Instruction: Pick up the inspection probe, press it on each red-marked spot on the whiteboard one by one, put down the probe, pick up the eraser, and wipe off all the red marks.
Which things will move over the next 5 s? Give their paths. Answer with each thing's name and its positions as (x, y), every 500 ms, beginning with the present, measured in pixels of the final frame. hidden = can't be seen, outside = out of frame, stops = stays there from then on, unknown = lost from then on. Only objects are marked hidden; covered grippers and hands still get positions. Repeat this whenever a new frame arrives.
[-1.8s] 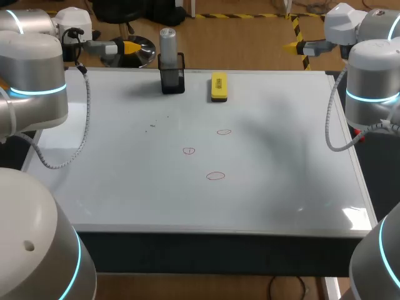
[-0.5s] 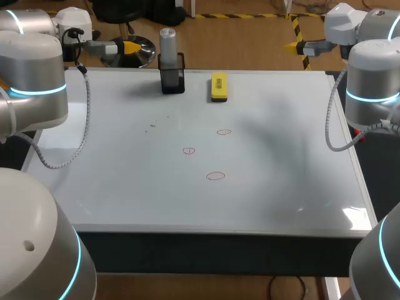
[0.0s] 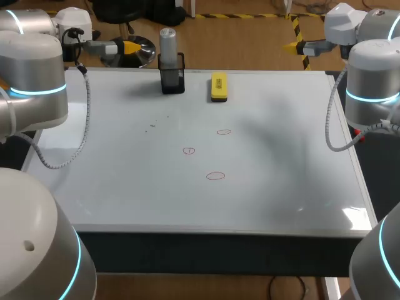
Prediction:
gray cylindrical inspection probe: (169, 59) (169, 59) (169, 59) (169, 59) (169, 59) (169, 59) (169, 59) (170, 57) (169, 53) (168, 44) (163, 29)
robot's left gripper: (117, 39) (117, 39) (117, 39) (135, 32) (156, 38) (168, 43) (178, 45) (178, 44) (177, 45) (175, 33) (174, 16)

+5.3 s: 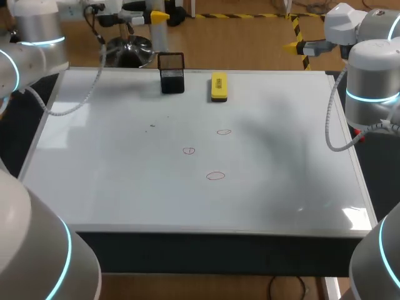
gray cylindrical inspection probe: (157, 19) (132, 25) (116, 37) (111, 42) stops
robot's left gripper: (165, 8) (139, 14) (123, 27) (118, 30) stops
robot's right gripper: (303, 34) (303, 34) (303, 34) (303, 34) (293, 38) (254, 32) (233, 40) (237, 50) (236, 47) (235, 49) (227, 61)

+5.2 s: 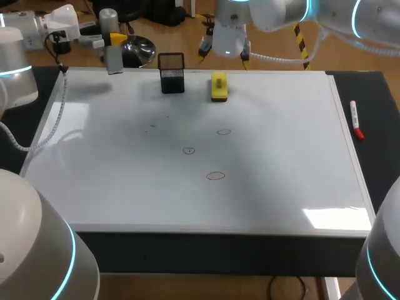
yellow whiteboard eraser: (219, 87) (219, 87) (219, 87) (218, 88) (218, 88) (221, 89) (239, 88) (259, 88) (280, 92) (296, 95) (304, 96)
robot's right gripper: (223, 66) (224, 72) (219, 79) (218, 82) (218, 83) (222, 83) (241, 82) (262, 82) (285, 86) (303, 90) (311, 92)

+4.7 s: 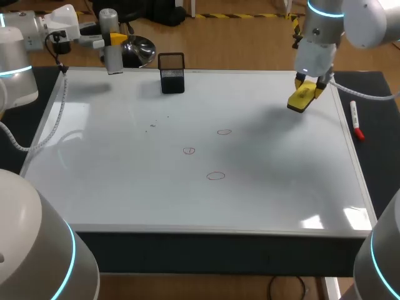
gray cylindrical inspection probe: (111, 41) (111, 41) (111, 41) (117, 46) (122, 50) (133, 63) (148, 81) (163, 100) (175, 112) (180, 116) (183, 119)
robot's left gripper: (118, 30) (118, 30) (118, 30) (118, 30) (124, 33) (138, 50) (157, 76) (173, 90) (185, 103) (191, 107) (192, 111)

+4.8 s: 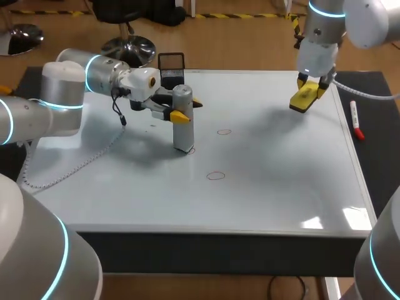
gray cylindrical inspection probe: (183, 119) (183, 119) (177, 107) (154, 87) (130, 67) (114, 53) (112, 50) stops
yellow whiteboard eraser: (305, 96) (305, 96) (305, 96) (305, 96) (305, 96) (305, 96) (305, 96) (293, 99) (265, 108) (237, 116) (215, 127)
robot's left gripper: (192, 110) (192, 111) (186, 98) (161, 73) (133, 51) (121, 40) stops
robot's right gripper: (311, 92) (311, 92) (311, 92) (311, 92) (311, 92) (311, 92) (311, 92) (302, 93) (274, 103) (237, 110) (209, 121)

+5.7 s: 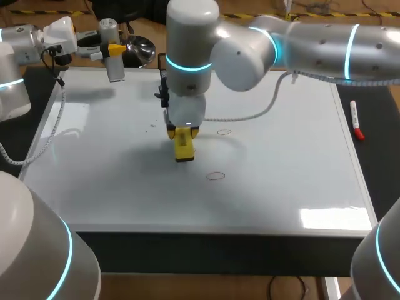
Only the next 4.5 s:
yellow whiteboard eraser: (184, 144) (176, 150) (178, 154) (182, 153) (188, 146) (194, 139) (204, 130) (228, 116) (262, 105) (283, 100)
robot's right gripper: (183, 136) (175, 142) (177, 146) (183, 147) (192, 147) (193, 142) (199, 124) (226, 109) (264, 98) (299, 92)

